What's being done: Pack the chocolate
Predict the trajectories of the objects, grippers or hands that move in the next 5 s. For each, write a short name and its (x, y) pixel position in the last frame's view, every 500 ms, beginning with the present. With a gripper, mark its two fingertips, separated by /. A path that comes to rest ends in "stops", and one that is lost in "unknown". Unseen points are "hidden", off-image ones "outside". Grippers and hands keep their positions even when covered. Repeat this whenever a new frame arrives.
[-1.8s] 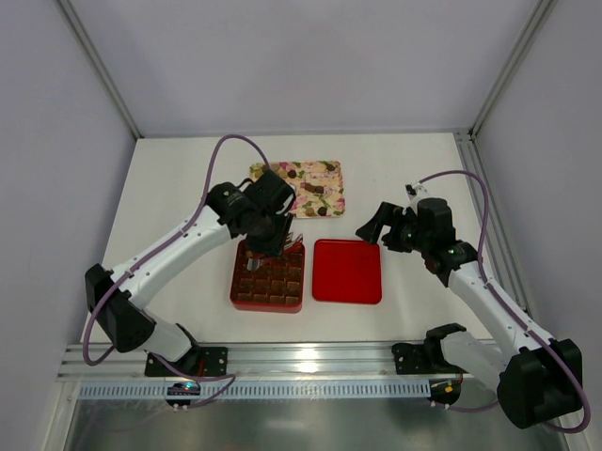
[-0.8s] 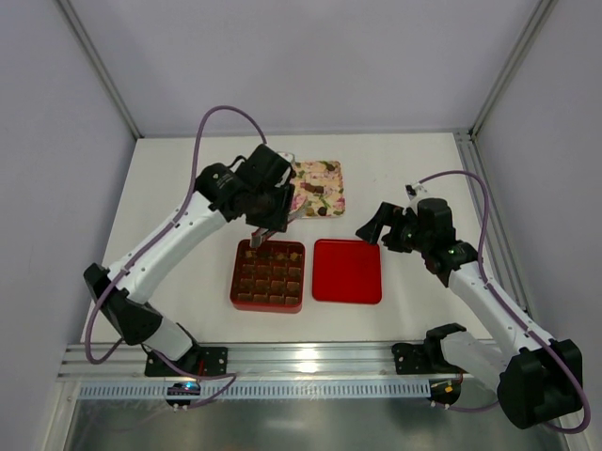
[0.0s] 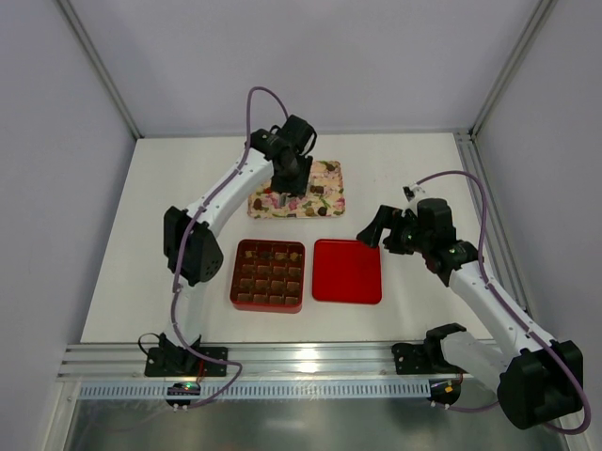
metal tongs: (297, 192) (303, 194) (302, 197) (301, 199) (299, 200) (298, 201) (297, 199) (293, 192) (277, 199) (255, 222) (236, 251)
brown chocolate: (309, 187) hidden hidden hidden hidden hidden hidden (304, 180) (293, 188) (274, 209) (258, 235)
robot's left gripper: (287, 195)/(301, 197) (294, 197)/(308, 198) (295, 199)/(307, 201) (295, 200)/(305, 202) (293, 200)/(305, 202) (292, 203)/(303, 205) (292, 203)/(301, 204) (288, 197)/(297, 198) (274, 199)/(284, 201) (248, 228)/(258, 229) (230, 254)/(241, 255)

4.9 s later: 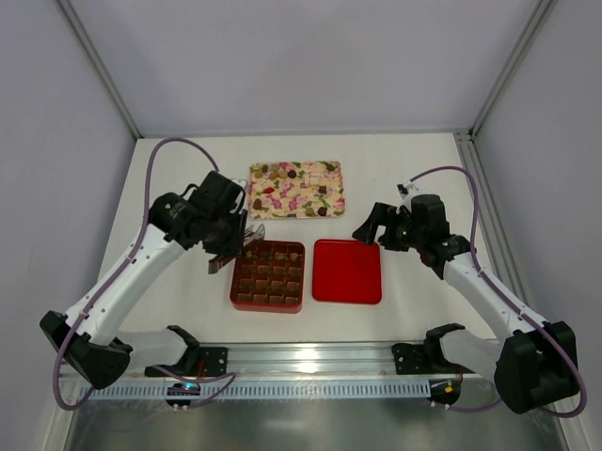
metal tongs: (237, 249) (228, 268) (227, 272) (234, 255) (270, 211) (303, 192) (311, 197) (312, 199) (313, 197) (314, 193) (299, 199)
brown chocolate: (259, 233) (249, 253) (247, 266) stops
robot's left gripper: (231, 252)/(241, 253) (222, 273)/(233, 274) (220, 276)/(235, 277) (222, 263)/(238, 264) (261, 207)/(277, 209) (296, 193)/(310, 195) (305, 199)/(318, 201) (309, 201)/(321, 203) (309, 200)/(318, 202) (309, 196)/(316, 198) (302, 193)/(309, 195)
robot's right gripper: (354, 234)/(378, 239) (352, 236)/(375, 240) (352, 237)/(375, 241) (352, 237)/(375, 241) (352, 238)/(376, 242) (357, 239)/(382, 242) (360, 242)/(386, 244) stops

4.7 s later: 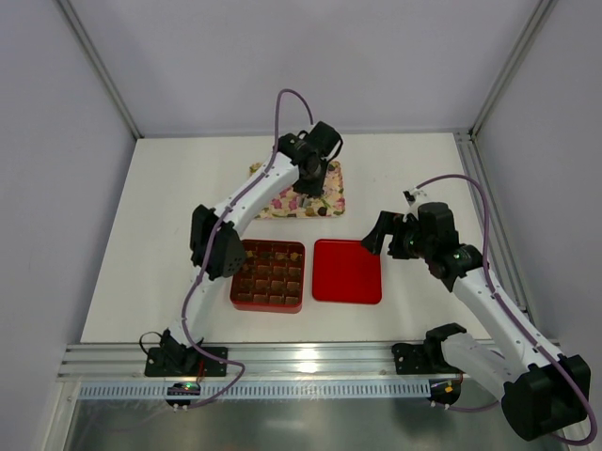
metal tongs: (313, 192) (285, 207) (257, 229) (241, 259) (240, 270) (248, 258) (263, 239) (289, 212) (294, 210) (300, 209) (300, 210)
dark chocolate: hidden hidden (275, 211) (261, 240) (258, 259) (261, 264) stops
robot's left gripper: (308, 196)/(315, 197) (290, 194)/(297, 196) (254, 231)/(262, 232) (234, 268)/(243, 269) (237, 274)/(247, 276) (237, 275)/(249, 276) (252, 241)/(266, 243) (293, 208)/(305, 211) (291, 211)/(304, 215) (292, 215)/(304, 219) (293, 217)/(303, 220)
robot's right gripper: (362, 242)/(388, 245) (360, 242)/(385, 244) (355, 239)/(379, 243) (350, 241)/(374, 244) (349, 242)/(374, 245) (349, 242)/(373, 245) (349, 241)/(374, 244) (352, 242)/(377, 245) stops

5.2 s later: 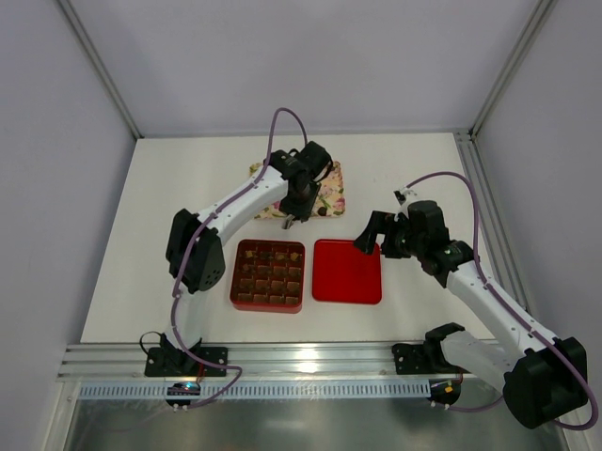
metal tongs: (300, 210) (298, 200) (294, 197) (274, 209) (257, 235) (254, 261) (256, 270) (258, 243) (251, 208) (254, 204) (252, 203)
golden tan chocolate: hidden hidden hidden hidden (276, 220) (277, 245) (278, 261) (278, 270) stops
robot's left gripper: (293, 217)/(302, 220) (289, 204)/(298, 206) (286, 204)/(295, 206) (266, 210)/(276, 213) (250, 239)/(261, 241) (248, 267)/(258, 270) (250, 274)/(262, 277) (248, 242)/(263, 245) (242, 213)/(256, 215) (247, 209)/(259, 212) (243, 207)/(255, 209)

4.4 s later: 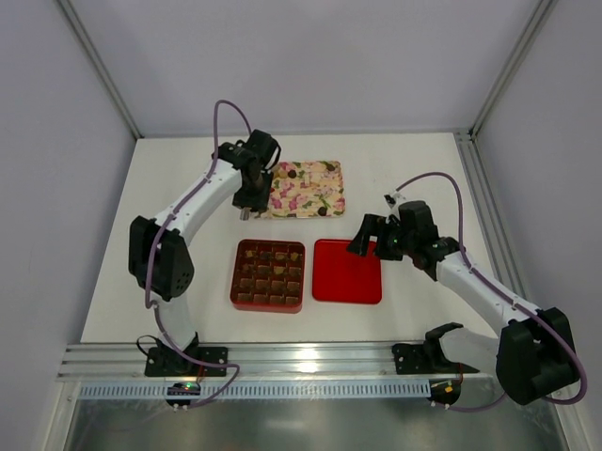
metal tongs: (254, 204) (252, 203) (251, 204) (251, 209) (251, 210) (250, 215) (250, 211) (251, 204) (251, 207) (261, 237) (269, 269)
oval brown chocolate: hidden hidden hidden hidden hidden hidden hidden hidden (264, 195) (279, 223) (289, 253)
robot's left gripper: (247, 210)/(260, 212) (243, 207)/(256, 210) (245, 209)/(257, 211) (246, 212)/(256, 213) (245, 213)/(257, 215) (245, 218)/(256, 220) (246, 216)/(254, 217) (247, 208)/(254, 209) (248, 208)/(256, 209) (257, 242)/(265, 244) (267, 272)/(275, 275)

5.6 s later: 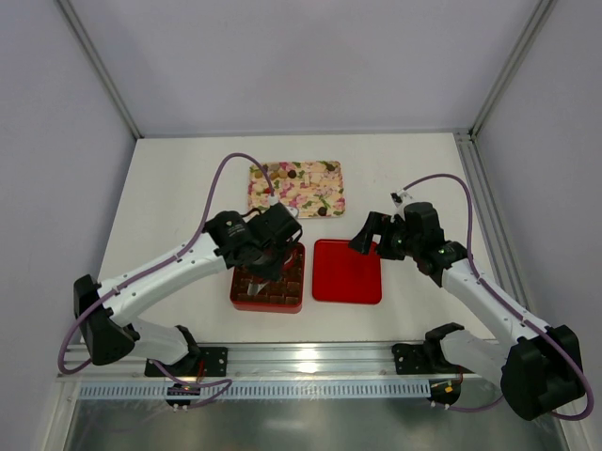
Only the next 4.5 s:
metal tongs: (273, 275) (273, 275) (274, 275) (274, 275) (261, 255) (225, 204) (199, 194) (197, 206) stops
robot's left gripper: (270, 274)/(278, 277) (269, 274)/(279, 277) (269, 274)/(280, 277) (269, 274)/(280, 278) (267, 270)/(278, 274) (222, 208)/(234, 206) (196, 201)/(208, 197) (189, 211)/(209, 205) (185, 211)/(210, 203) (194, 178)/(222, 169)
robot's right gripper: (349, 244)/(373, 248) (350, 244)/(373, 248) (350, 244)/(373, 248) (350, 244)/(374, 248) (350, 244)/(374, 248) (349, 244)/(372, 247) (345, 237)/(368, 238) (345, 238)/(369, 239) (348, 239)/(373, 241) (365, 259)/(386, 263)

